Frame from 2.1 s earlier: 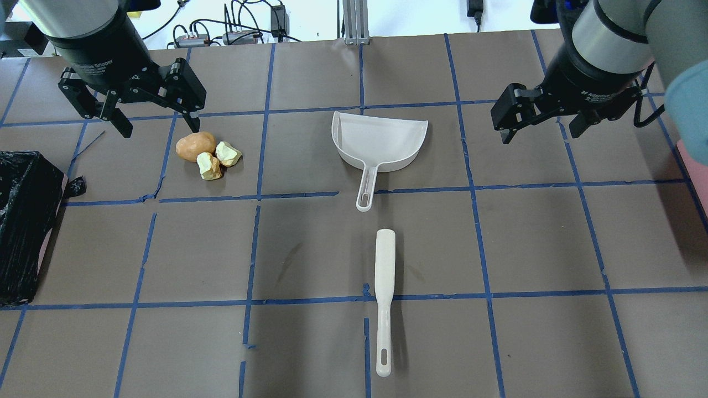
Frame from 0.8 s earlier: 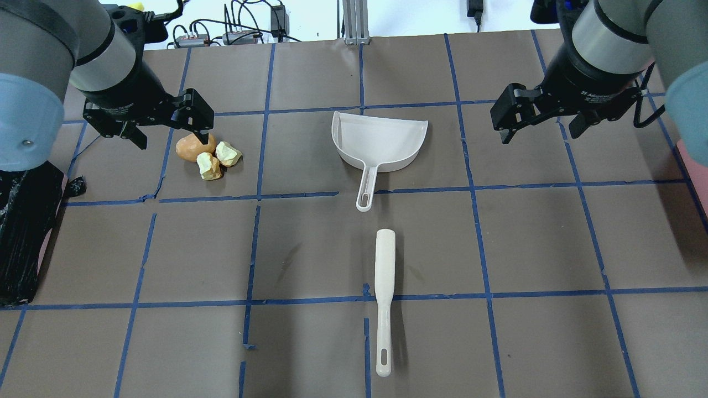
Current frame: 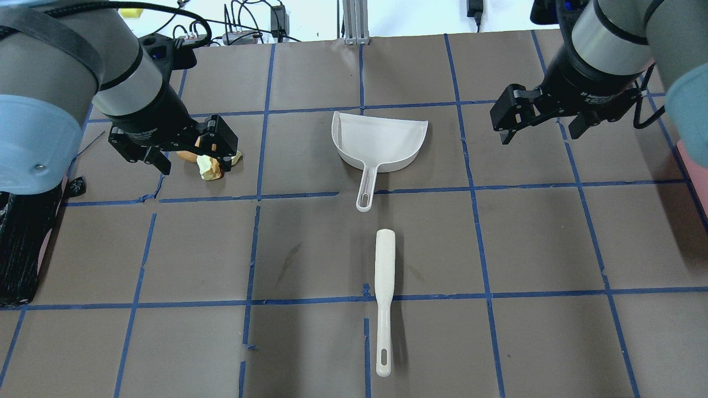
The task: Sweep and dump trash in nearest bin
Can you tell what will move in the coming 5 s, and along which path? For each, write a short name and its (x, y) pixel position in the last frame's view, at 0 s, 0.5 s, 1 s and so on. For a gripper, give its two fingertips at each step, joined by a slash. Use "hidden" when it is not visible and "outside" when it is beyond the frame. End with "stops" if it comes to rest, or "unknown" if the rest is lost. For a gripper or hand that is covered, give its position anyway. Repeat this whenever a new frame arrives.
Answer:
robot's left gripper: (173, 171)/(228, 167) (154, 170)/(213, 167) (157, 167)/(213, 165) (157, 151)/(213, 153) (174, 154)/(226, 159) (199, 174)/(247, 181) (239, 165)/(284, 170) (305, 169)/(349, 173) (340, 183)/(383, 188) (349, 187)/(389, 192) (350, 196)/(386, 201)
robot's right gripper: (506, 137)/(569, 133) (505, 138)/(569, 133) (505, 137)/(569, 133) (498, 152)/(562, 148) (466, 187)/(528, 191) (437, 228)/(497, 234) (419, 260)/(475, 268) (405, 281)/(459, 289) (397, 290)/(450, 298) (392, 297)/(444, 307) (390, 302)/(442, 312)

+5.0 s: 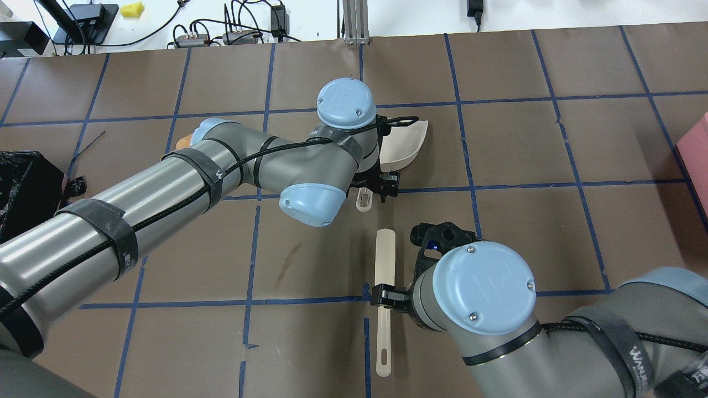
white dustpan: (377, 147) (378, 146) (364, 133) (339, 112) (292, 104) (234, 115) (174, 135) (124, 145) (112, 151) (122, 155) (134, 160)
robot's left gripper: (349, 196)/(386, 201) (358, 198)/(378, 201) (362, 187)/(376, 189) (317, 158)/(332, 160) (234, 145)/(248, 151) (159, 152)/(169, 161) (82, 163)/(86, 174) (30, 162)/(31, 175) (28, 163)/(27, 175) (43, 165)/(42, 176) (57, 166)/(56, 178)
robot's right gripper: (390, 302)/(442, 312) (390, 302)/(442, 312) (390, 302)/(442, 312) (382, 302)/(433, 311) (363, 312)/(413, 318) (366, 320)/(415, 325) (366, 325)/(413, 332) (360, 325)/(406, 332) (361, 324)/(404, 331) (366, 329)/(395, 335) (367, 326)/(380, 329)

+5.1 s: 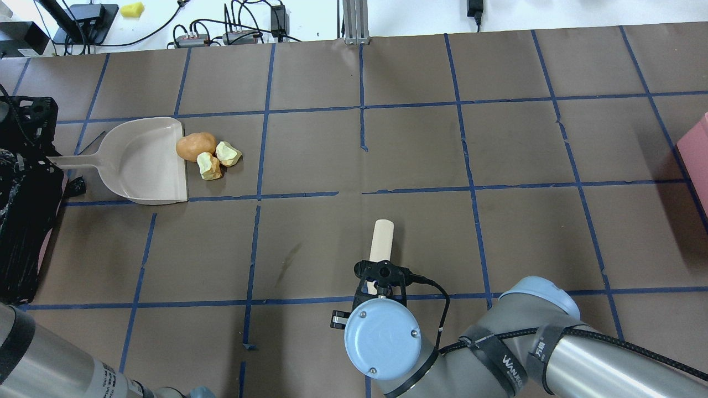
white dustpan: (136, 161) (142, 164) (147, 166) (149, 169) (149, 170) (149, 170) (149, 170) (152, 167) (155, 165) (160, 163) (164, 159)
white hand brush: (376, 289) (341, 254) (306, 218) (279, 188) hidden hidden hidden hidden hidden (156, 167) (196, 134)
yellow bread chunk with crust: (209, 166) (209, 166) (209, 166) (209, 166) hidden hidden hidden hidden hidden hidden (189, 176)
robot's left gripper: (62, 166)/(60, 178) (74, 165)/(72, 176) (78, 165)/(75, 177) (79, 167)/(76, 179) (80, 169)/(77, 181) (80, 169)/(77, 181) (80, 169)/(77, 180) (79, 168)/(76, 180) (80, 168)/(77, 179) (93, 165)/(91, 177) (97, 165)/(95, 177)
robot's right gripper: (365, 323)/(378, 325) (343, 292)/(357, 293) (310, 250)/(323, 249) (271, 212)/(284, 211) (251, 200)/(262, 198) (237, 199)/(248, 198) (220, 205)/(231, 203) (187, 212)/(199, 211) (147, 218)/(160, 220) (150, 205)/(164, 207) (196, 174)/(209, 174)

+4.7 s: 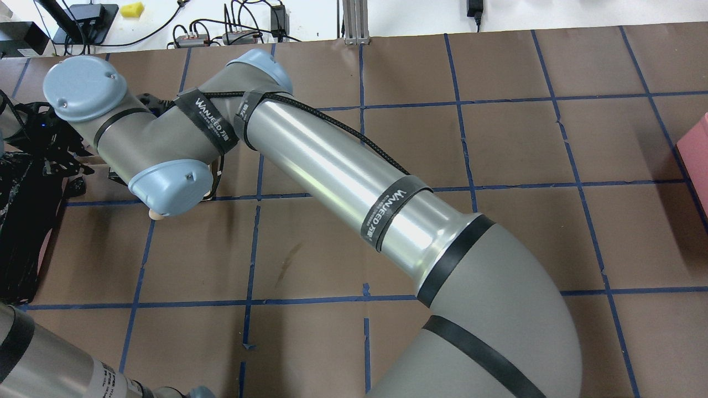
white dustpan: (163, 161) (163, 154) (147, 132) (105, 126) (50, 128) (9, 171) hidden hidden hidden hidden hidden
white hand brush: (167, 151) (217, 132) (281, 154) (322, 208) (361, 261) (368, 273) stops
brown potato: hidden hidden (138, 120) (90, 127) (27, 139) hidden hidden hidden hidden (6, 203) (3, 206)
yellow bread chunk with crust: hidden (187, 171) (172, 147) (114, 153) (48, 164) hidden hidden hidden hidden hidden hidden
pale yellow bread chunk: hidden hidden (176, 120) (124, 122) (61, 131) hidden hidden hidden hidden hidden hidden
robot's left gripper: (96, 165)/(94, 176) (96, 165)/(95, 177) (89, 167)/(90, 178) (62, 165)/(64, 176) outside outside outside outside outside outside outside
robot's right gripper: (164, 193)/(178, 194) (218, 171)/(231, 170) (278, 200)/(291, 198) (324, 246)/(338, 244) (360, 299)/(374, 298) (365, 308)/(379, 307) stops

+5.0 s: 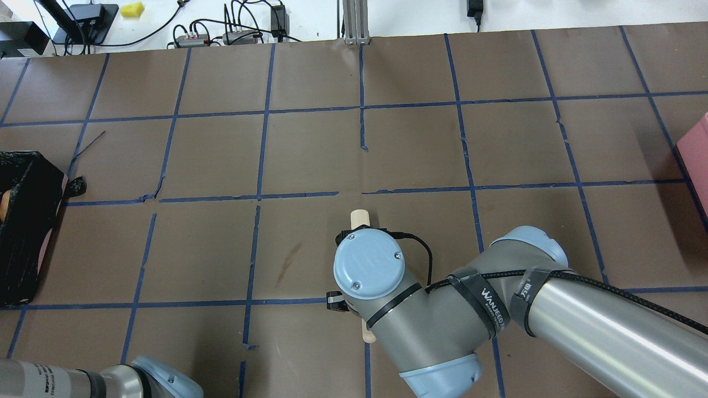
white dustpan: hidden hidden (27, 136) (36, 126) (116, 121) (188, 116) (255, 112) (318, 115) (360, 126) (369, 132) (367, 135)
white hand brush: (365, 274) (367, 275) (374, 273) (377, 272) stops
robot's left gripper: outside outside outside outside (26, 154)/(30, 165) (119, 154)/(125, 163) (193, 150)/(203, 157) (268, 155)/(280, 160) (326, 167)/(340, 171) (344, 176)/(358, 178) (349, 176)/(363, 177)
robot's right gripper: (361, 307)/(375, 307) (360, 309)/(376, 308) (355, 301)/(379, 300) (347, 252)/(394, 249) (369, 219)/(421, 217) (413, 183)/(471, 184) (471, 149)/(534, 145) (491, 148)/(554, 141) (493, 152)/(555, 144) (484, 158)/(545, 150) (482, 153)/(543, 145)

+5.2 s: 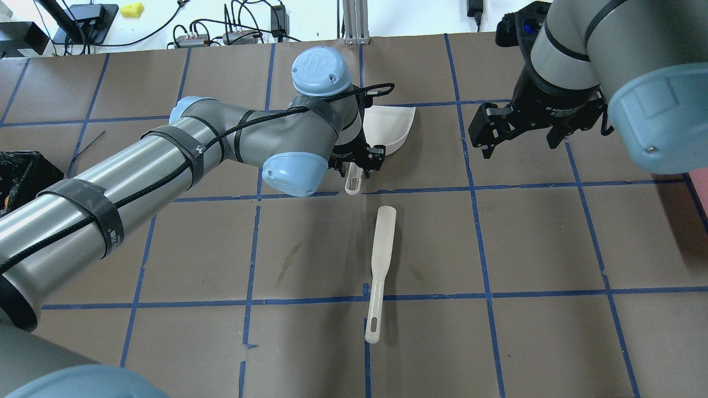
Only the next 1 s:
robot's left gripper: (349, 176)/(367, 177) (320, 161)/(362, 160) (243, 149)/(290, 146)
robot's right gripper: (489, 152)/(549, 144) (505, 153)/(568, 140) (473, 152)/(534, 145)

